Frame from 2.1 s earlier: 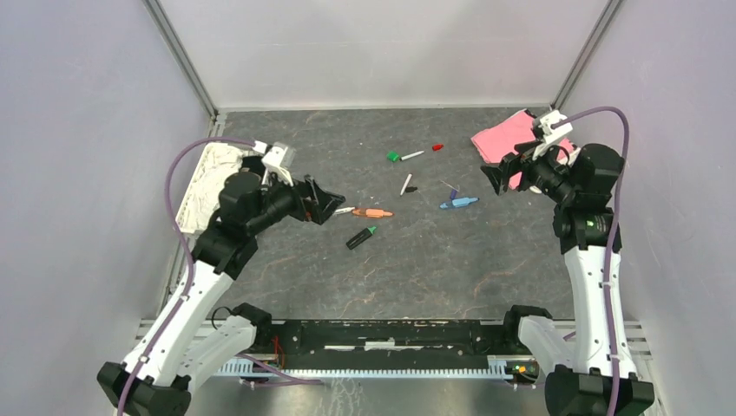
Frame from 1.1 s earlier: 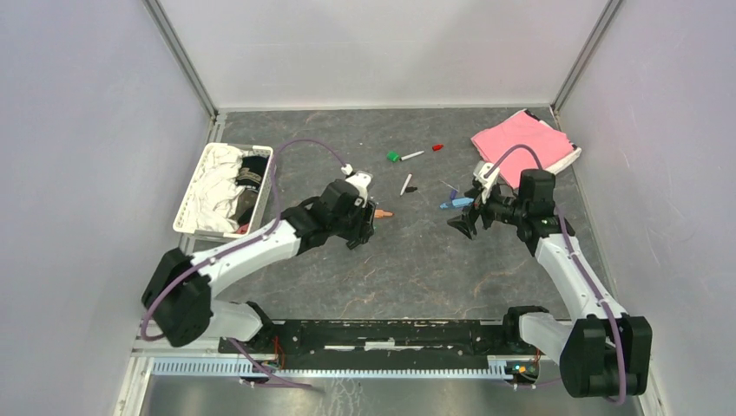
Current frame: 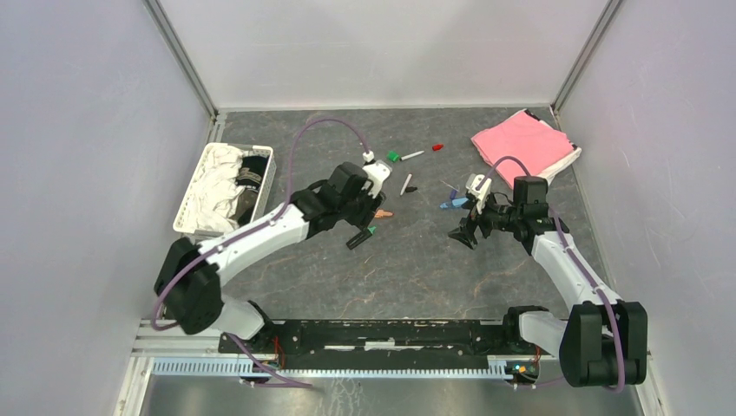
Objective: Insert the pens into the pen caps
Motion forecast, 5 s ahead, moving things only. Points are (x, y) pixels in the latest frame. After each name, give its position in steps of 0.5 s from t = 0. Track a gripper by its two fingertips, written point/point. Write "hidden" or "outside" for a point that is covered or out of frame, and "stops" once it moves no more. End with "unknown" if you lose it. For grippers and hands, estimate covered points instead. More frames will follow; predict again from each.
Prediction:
green pen cap: (393, 156) (393, 156) (393, 156) (393, 156) hidden hidden hidden hidden hidden (419, 224) (418, 223)
robot's left gripper: (357, 205)/(371, 216) (350, 211)/(370, 225) (345, 199)/(368, 209) (329, 196)/(353, 205) (324, 197)/(349, 204) (323, 198)/(348, 205) (323, 198)/(348, 205) (337, 209)/(361, 215) (366, 210)/(375, 210) (404, 222)/(413, 222) (412, 226)/(420, 226)
robot's right gripper: (449, 233)/(461, 207) (451, 231)/(463, 205) (420, 178)/(428, 152) (382, 148)/(392, 133) (386, 158)/(396, 144) (389, 162)/(398, 151) (392, 161)/(395, 156) (402, 169)/(405, 164) (418, 212)/(418, 203) (420, 229)/(419, 221) (419, 230)/(419, 221)

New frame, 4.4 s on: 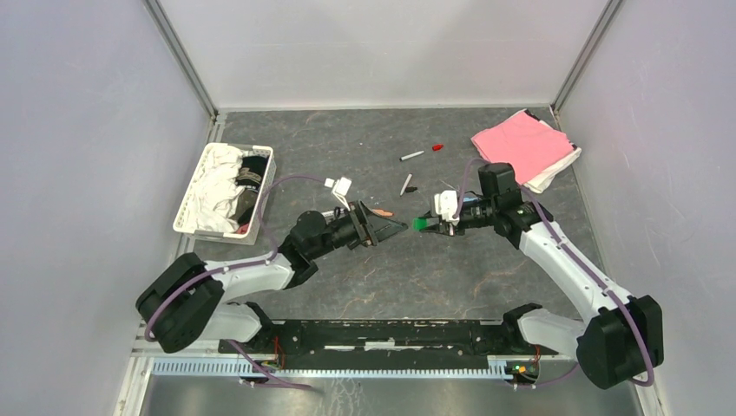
robot's left gripper: (398, 223)/(406, 223) (412, 226)/(421, 226) (415, 226)/(421, 226) (414, 226)/(414, 226) (406, 208)/(406, 208) (417, 199)/(417, 199) (412, 205)/(411, 205) (413, 207)/(413, 207) (417, 206)/(416, 206) (417, 204)/(416, 204) (386, 200)/(385, 206)
robot's right gripper: (420, 228)/(420, 219) (420, 230)/(419, 221) (419, 231)/(418, 222) (421, 241)/(418, 215) (425, 220)/(419, 181) (419, 218)/(413, 184) (417, 211)/(413, 178) (418, 222)/(412, 193) (417, 219)/(412, 194) (416, 207)/(415, 201) (418, 198)/(417, 190)

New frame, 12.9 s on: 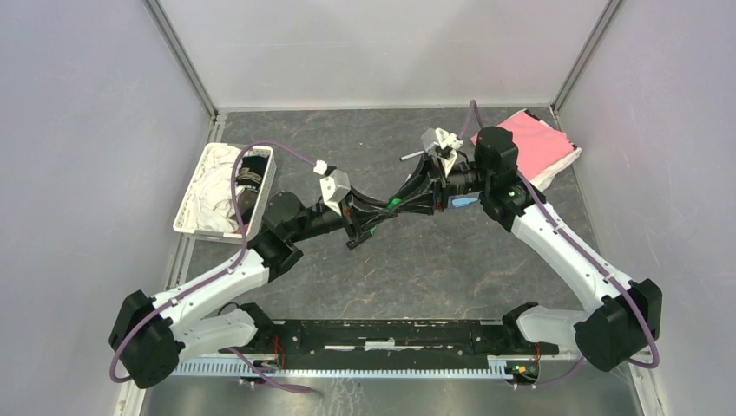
robot's left gripper: (396, 209)/(396, 209) (395, 206)/(395, 206) (395, 205)/(396, 208) (361, 200)/(380, 223) (356, 221)/(372, 231) (353, 235)/(363, 244) (362, 239)/(362, 239) (399, 222)/(400, 223) (405, 217)/(405, 217) stops
robot's right gripper: (391, 209)/(390, 202) (390, 205)/(389, 200) (390, 204)/(390, 201) (415, 196)/(415, 193) (427, 210)/(427, 207) (429, 211)/(430, 209) (431, 211)/(431, 209) (431, 198)/(431, 197) (424, 190)/(425, 189) stops

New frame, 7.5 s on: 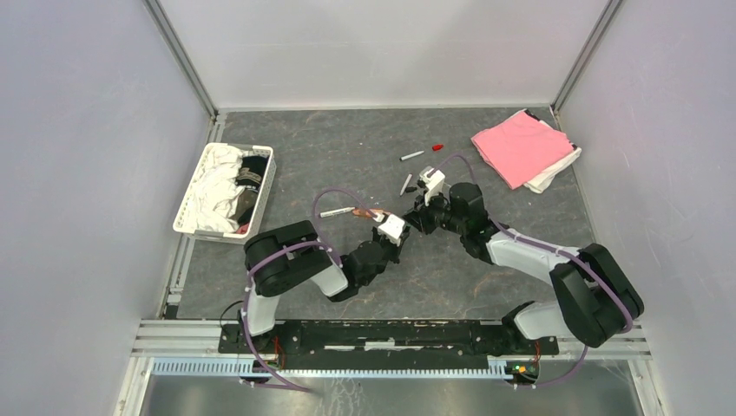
green pen cap: hidden hidden hidden hidden hidden hidden hidden (404, 217) (417, 237) (419, 242) (423, 240)
robot's left gripper: (406, 229)/(407, 229) (401, 231)/(402, 231) (395, 229)/(396, 229) (393, 226)/(394, 226) (388, 225)/(389, 225) (386, 227)/(387, 228) (402, 219)/(402, 219) (387, 221)/(397, 229) (397, 215)/(407, 225) (381, 209)/(392, 217) (361, 200)/(373, 207)
robot's right gripper: (404, 217)/(405, 215) (398, 221)/(400, 219) (391, 222)/(393, 220) (389, 218)/(390, 216) (382, 219)/(384, 216) (381, 220)/(382, 217) (393, 212)/(395, 210) (408, 208)/(410, 207) (413, 241)/(415, 240) (414, 242)/(416, 241) (417, 226)/(418, 224)

